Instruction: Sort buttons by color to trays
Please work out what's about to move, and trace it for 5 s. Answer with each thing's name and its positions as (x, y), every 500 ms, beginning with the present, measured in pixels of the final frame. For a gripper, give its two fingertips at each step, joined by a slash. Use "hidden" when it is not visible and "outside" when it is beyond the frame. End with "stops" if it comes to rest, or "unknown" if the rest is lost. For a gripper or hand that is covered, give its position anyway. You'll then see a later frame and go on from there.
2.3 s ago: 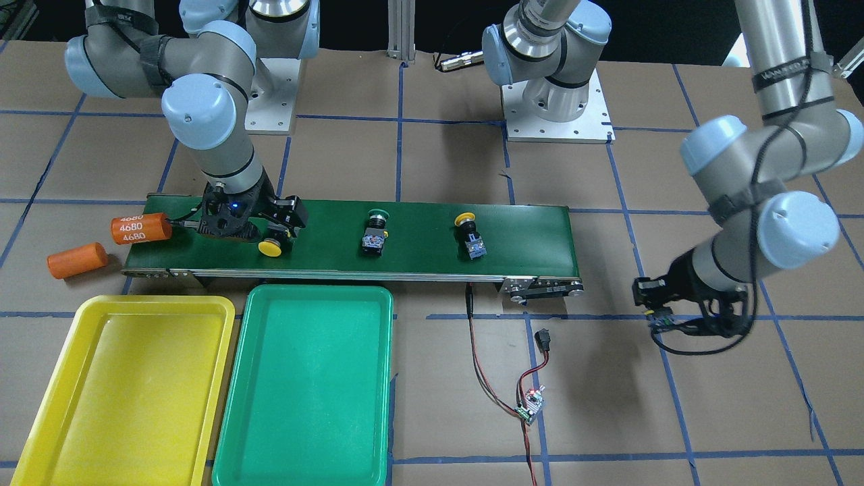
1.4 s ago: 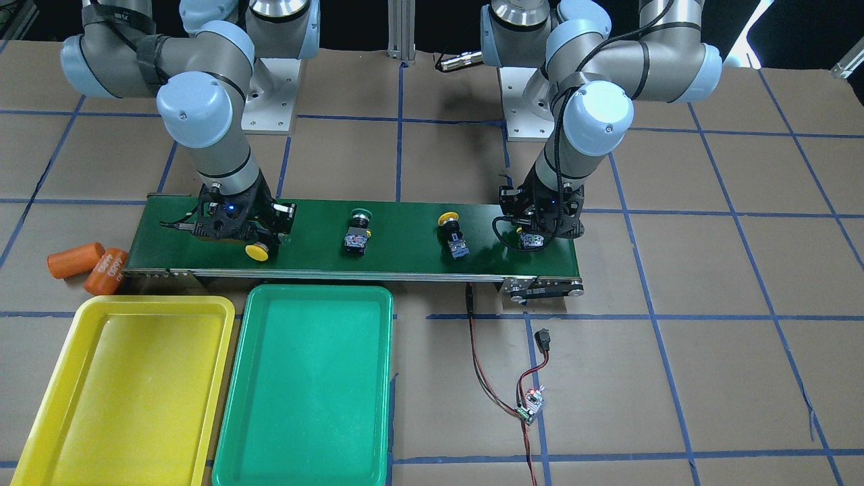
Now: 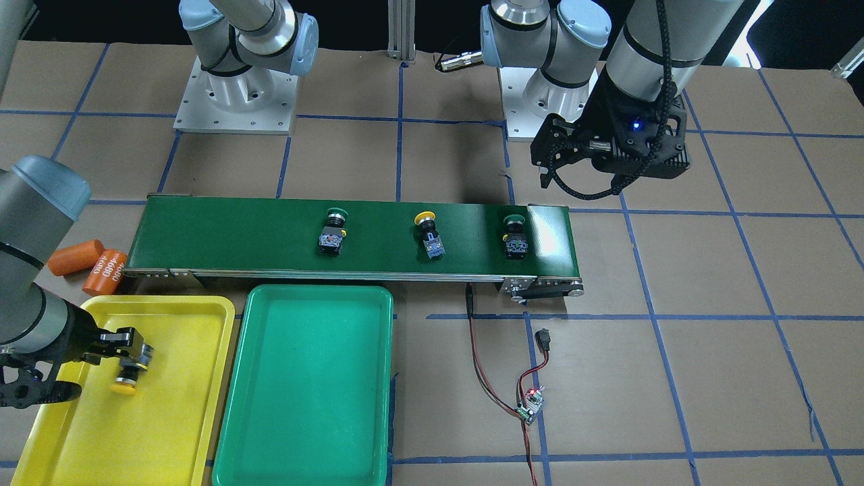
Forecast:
green-capped push button: (332, 231) (324, 231) (316, 231) (307, 231) (298, 231) (290, 231) (281, 232) (275, 264) (271, 312) (268, 350) (273, 352)
yellow-capped push button: (428, 235) (420, 235) (411, 235) (403, 234) (394, 234) (385, 234) (376, 234) (366, 234) (357, 234) (348, 233) (338, 233)
green-capped push button: (514, 236) (506, 236) (498, 236) (489, 236) (481, 236) (471, 236) (462, 236) (453, 236) (443, 236) (434, 236) (425, 236)
robot's left gripper: (609, 190)/(545, 183) (630, 178)/(568, 176) (634, 185)/(573, 183) (635, 186)/(574, 187) (635, 185)/(574, 187) stops
robot's right gripper: (137, 356)/(104, 358) (154, 336)/(97, 340) (203, 264)/(149, 264) (273, 225)/(222, 221) (296, 223)/(246, 219) (299, 232)/(250, 228) (299, 238)/(256, 235) (289, 242)/(268, 240) (283, 301)/(259, 300) (285, 352)/(259, 350) (293, 331)/(238, 328)

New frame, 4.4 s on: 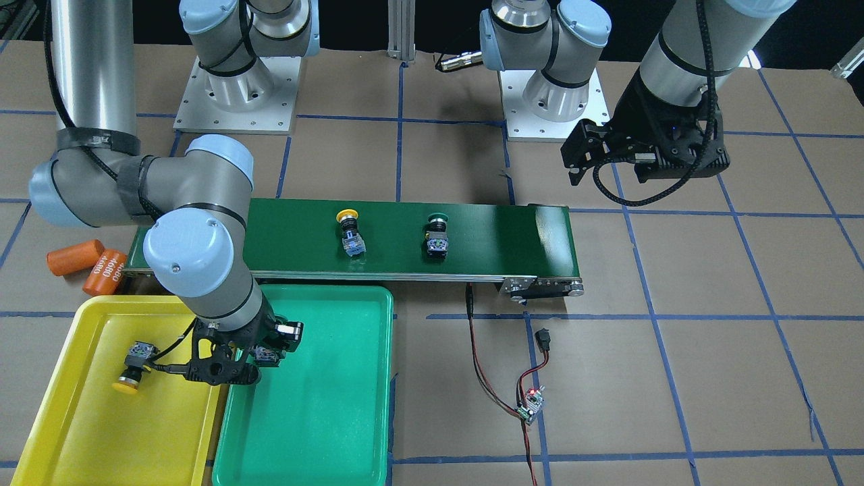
yellow-capped push button: (350, 234) (340, 233) (331, 233) (322, 232) (312, 232) (302, 232) (292, 232) (282, 232) (273, 233) (265, 233) (246, 249)
green-capped push button: (436, 236) (427, 236) (417, 235) (408, 235) (398, 235) (389, 234) (379, 234) (370, 234) (361, 234) (352, 234) (343, 234)
robot's right gripper: (284, 349)/(260, 348) (294, 339)/(241, 337) (281, 280)/(224, 280) (262, 230)/(209, 231) (263, 224)/(212, 223) (268, 223)/(217, 222) (278, 222)/(228, 221) (285, 223)/(236, 222) (289, 225)/(240, 224) (285, 238)/(247, 237) (269, 248)/(251, 248)

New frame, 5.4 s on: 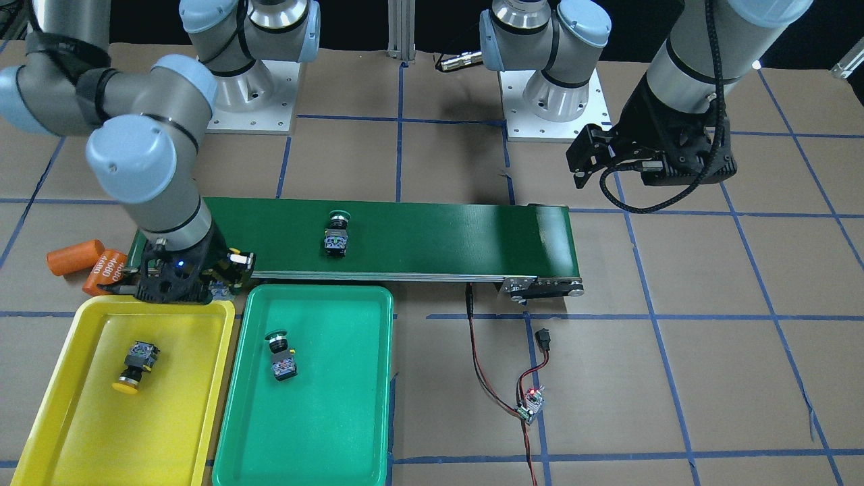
yellow-capped push button: (220, 279) (171, 335) (165, 346) (165, 352) stops
green-capped push button: (336, 234) (329, 232) (320, 232) (312, 232) (303, 232) (293, 232) (284, 232) (274, 232) (268, 239) (265, 250) (262, 261)
robot's left gripper: (639, 180)/(578, 183) (623, 172)/(561, 173) (624, 176)/(563, 176) (623, 178)/(562, 179) (609, 177)/(549, 179) (603, 177)/(543, 178) stops
robot's right gripper: (237, 289)/(217, 289) (183, 352)/(161, 352) (197, 340)/(143, 341) (235, 267)/(179, 267) (256, 241)/(204, 241) (263, 239)/(212, 238) (280, 237)/(229, 234) (281, 238)/(230, 235) (282, 239)/(232, 236) (276, 242)/(241, 241) (268, 252)/(245, 251)

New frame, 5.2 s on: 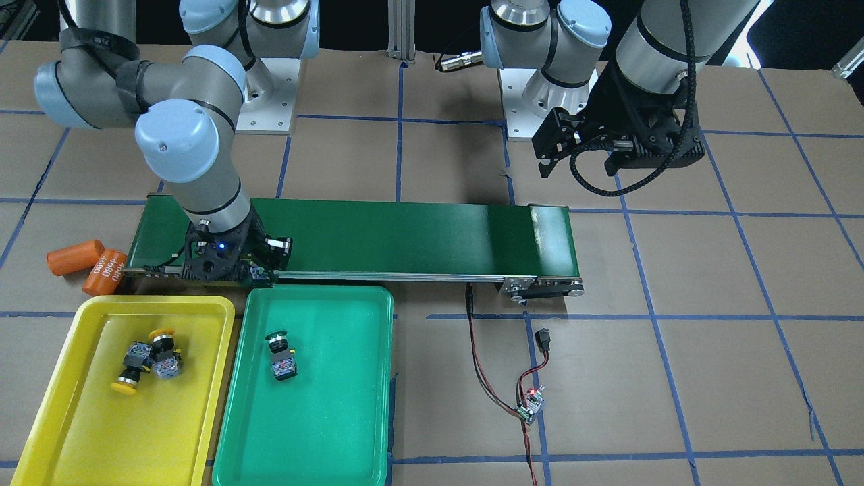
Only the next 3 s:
green-capped push button: (261, 266) (292, 306) (321, 343) stops
robot's right gripper: (277, 274)/(254, 274) (324, 333)/(301, 335) (333, 325)/(283, 328) (309, 238)/(246, 241) (290, 156)/(220, 160) (282, 144)/(210, 147) (281, 149)/(210, 151)

